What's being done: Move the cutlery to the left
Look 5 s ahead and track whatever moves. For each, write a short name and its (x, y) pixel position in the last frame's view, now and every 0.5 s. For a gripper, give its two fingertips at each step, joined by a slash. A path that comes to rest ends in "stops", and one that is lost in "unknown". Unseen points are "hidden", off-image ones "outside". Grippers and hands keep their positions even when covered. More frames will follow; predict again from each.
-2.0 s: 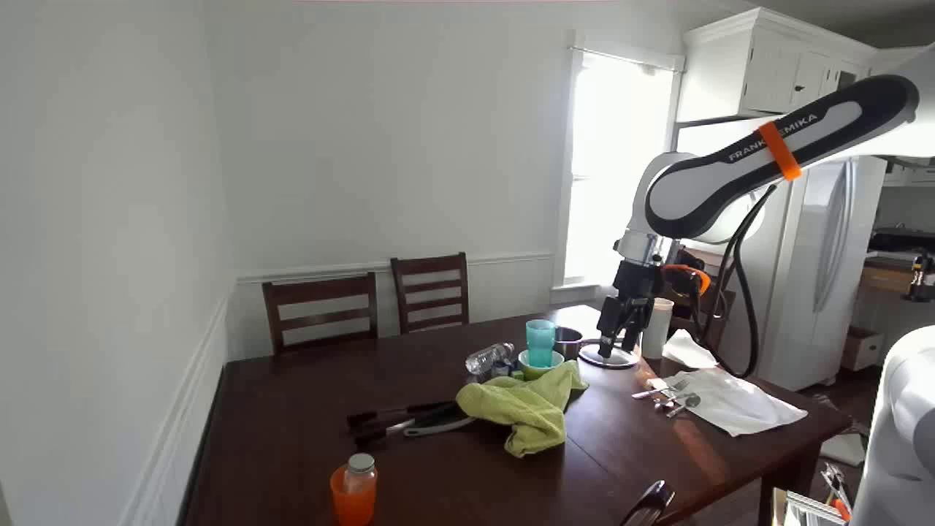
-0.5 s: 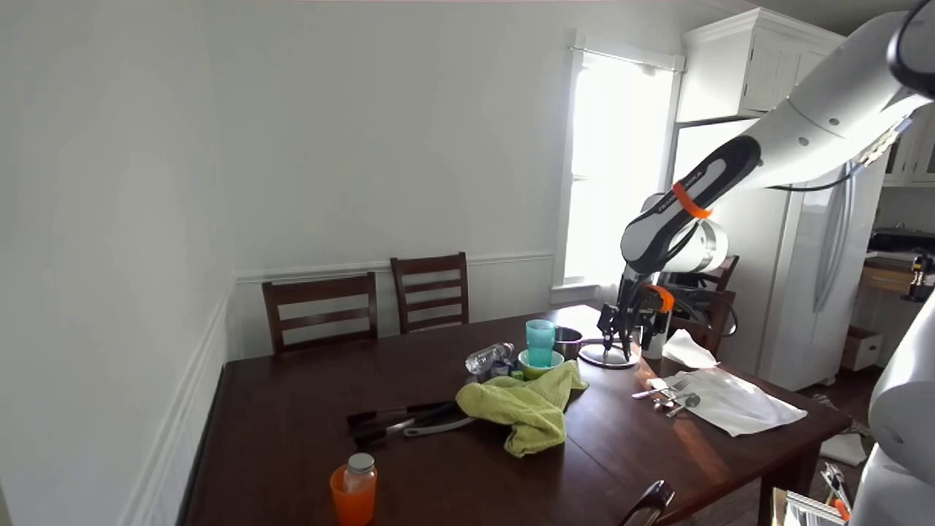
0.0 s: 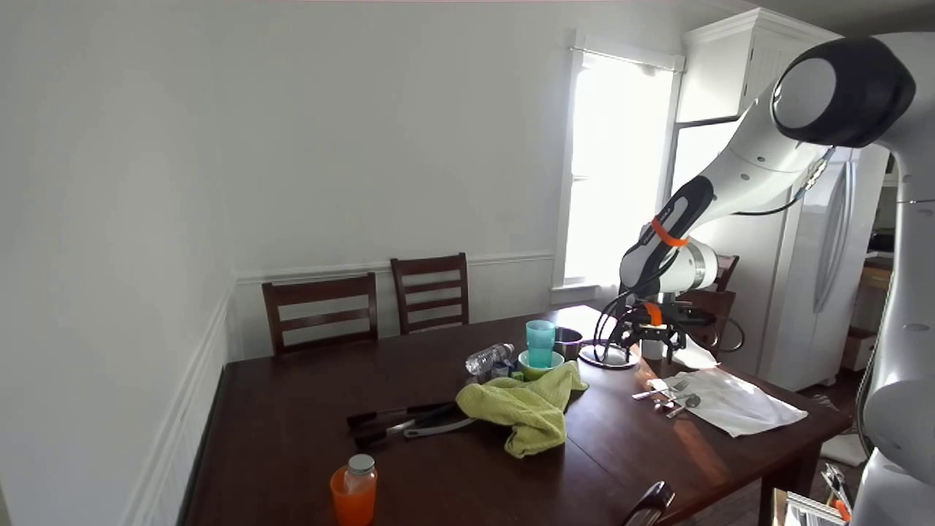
gripper: (669, 363)/(631, 361) (702, 382)/(661, 378) (711, 387)/(671, 382) (720, 403)/(683, 396) (716, 412)/(680, 403) (703, 414)/(672, 404) (701, 411)/(673, 402) (708, 409)/(678, 400) (709, 411)/(682, 403) (705, 414)/(683, 407) (699, 412)/(684, 408)

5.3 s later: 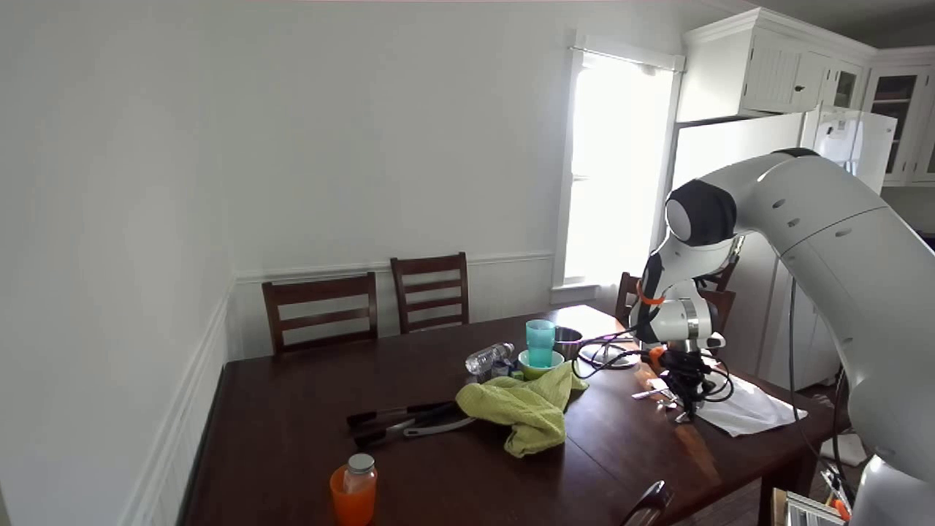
small metal spoon: (688, 411) (678, 406) (653, 395) (633, 398) (630, 399) (629, 405) (630, 415) (631, 425) (633, 431) stops
gripper: (693, 412)/(689, 410) (685, 408)/(683, 407) (654, 390)/(652, 389) (634, 395)/(632, 394) (633, 396)/(631, 395) (626, 404)/(623, 404) (626, 414)/(623, 415) (628, 423)/(626, 423) (633, 431)/(631, 431) (638, 429)/(626, 431) (642, 408)/(612, 411)

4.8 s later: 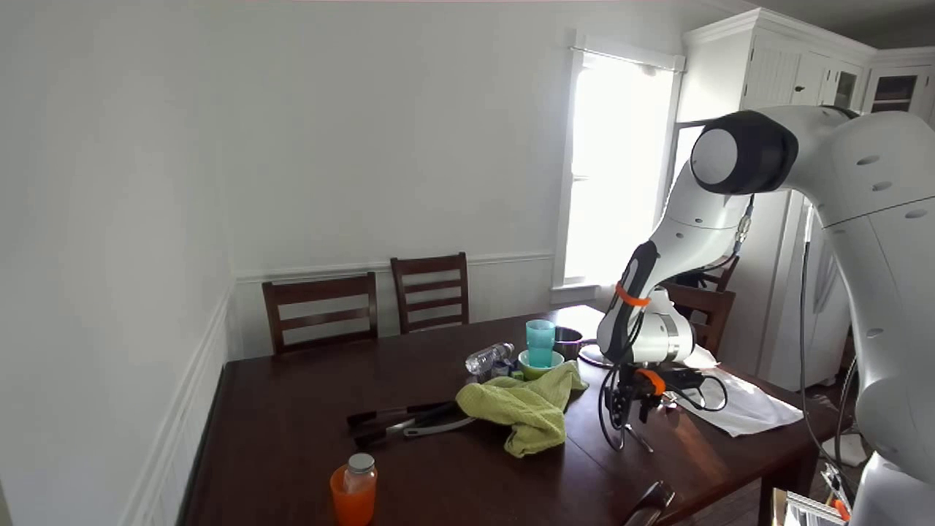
long metal spoon: (675, 400) (675, 400) (675, 400) (675, 400) (675, 400) (675, 400) (675, 400) (675, 400) (672, 399) (667, 392) (655, 392)
gripper: (641, 420)/(618, 423) (648, 391)/(614, 391) (677, 382)/(640, 376) (675, 383)/(638, 377) (689, 389)/(653, 380) (694, 395)/(661, 383) (693, 402)/(667, 392) (683, 402)/(668, 396) (674, 400)/(672, 399) (669, 394)/(666, 393) (655, 391)/(652, 391)

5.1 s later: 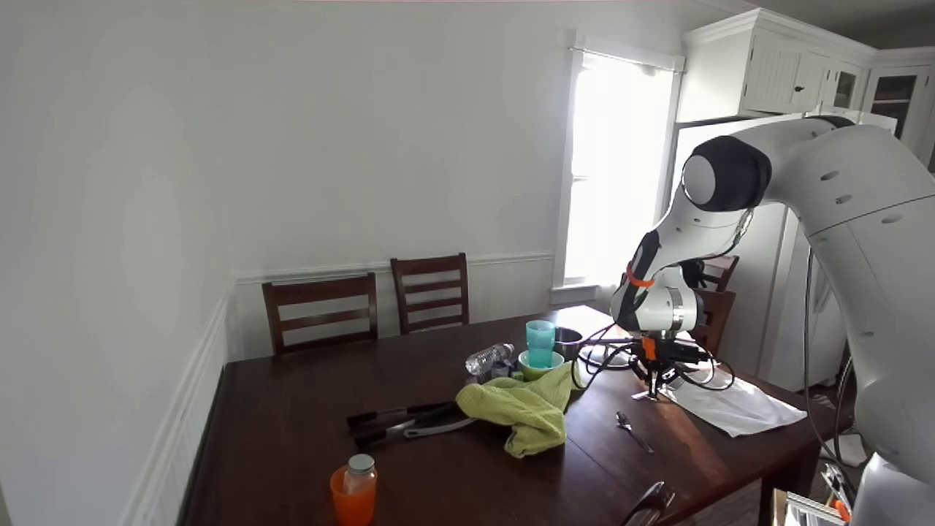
long metal spoon: (653, 392) (653, 394) (649, 400) (644, 407) (647, 415) (657, 425) (659, 429) stops
gripper: (655, 393)/(652, 392) (655, 396)/(652, 396) (650, 402)/(647, 402) (644, 410)/(642, 410) (649, 419)/(646, 420) (658, 429)/(655, 430) (660, 431)/(658, 432) (661, 434)/(659, 434) (667, 426)/(651, 432) (677, 399)/(648, 406) (689, 384)/(654, 384)

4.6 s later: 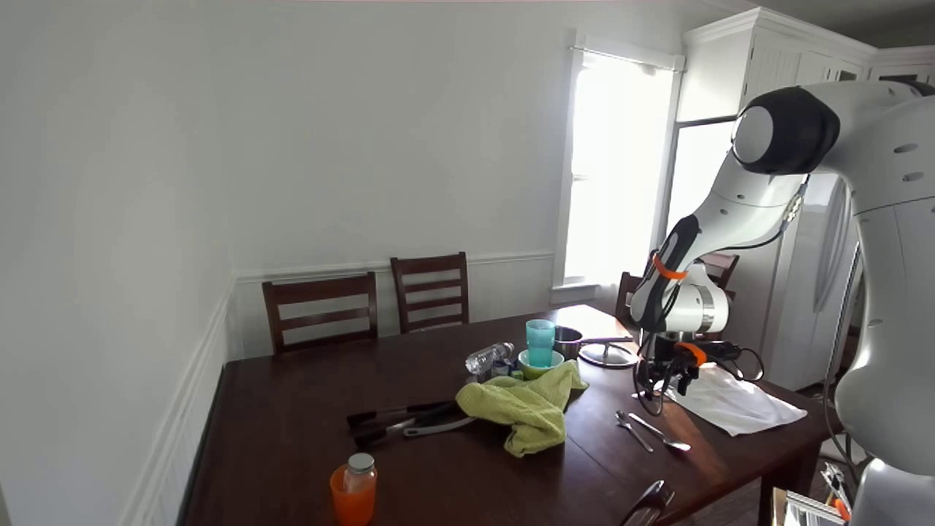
gripper: (680, 394)/(649, 399) (690, 385)/(654, 384) (689, 390)/(652, 385) (689, 390)/(652, 385) (683, 389)/(648, 381) (672, 393)/(640, 383) (666, 394)/(645, 388) (657, 391)/(652, 390) stops

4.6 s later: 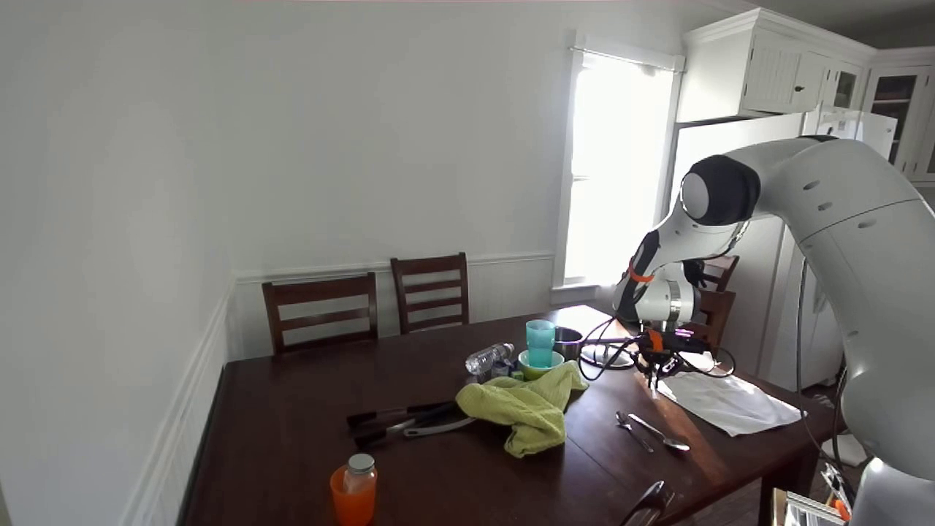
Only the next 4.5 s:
metal fork: (653, 383) (656, 389) (658, 395) (661, 401) (671, 410) (680, 419) (680, 426) stops
gripper: (656, 386)/(651, 386) (659, 389)/(654, 389) (656, 392)/(652, 392) (661, 401)/(657, 401) (667, 412)/(663, 413) (679, 420)/(675, 421) (679, 425)/(675, 426) (681, 419)/(668, 423) (685, 390)/(657, 396) (673, 371)/(643, 376)

